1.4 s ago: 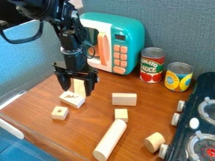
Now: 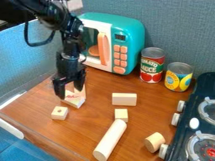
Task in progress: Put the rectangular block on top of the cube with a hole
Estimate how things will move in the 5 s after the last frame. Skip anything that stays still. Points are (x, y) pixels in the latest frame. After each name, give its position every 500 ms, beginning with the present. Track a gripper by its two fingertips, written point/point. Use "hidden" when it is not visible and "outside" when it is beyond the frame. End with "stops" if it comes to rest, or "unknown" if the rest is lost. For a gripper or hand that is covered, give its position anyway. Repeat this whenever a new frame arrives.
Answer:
rectangular wooden block with red lettering: (72, 99) (71, 101) (69, 102) (67, 101) (64, 96) (60, 90) (55, 95) (51, 104) (54, 108) (55, 108) (57, 108)
black robot gripper: (62, 99)/(80, 91) (60, 101)/(76, 94) (59, 104)/(73, 96) (57, 104)/(70, 98) (55, 96)/(70, 94) (53, 88)/(70, 90) (48, 92)/(65, 95) (45, 101)/(61, 104) (48, 103)/(65, 106) (48, 99)/(68, 101) (47, 94)/(71, 96)

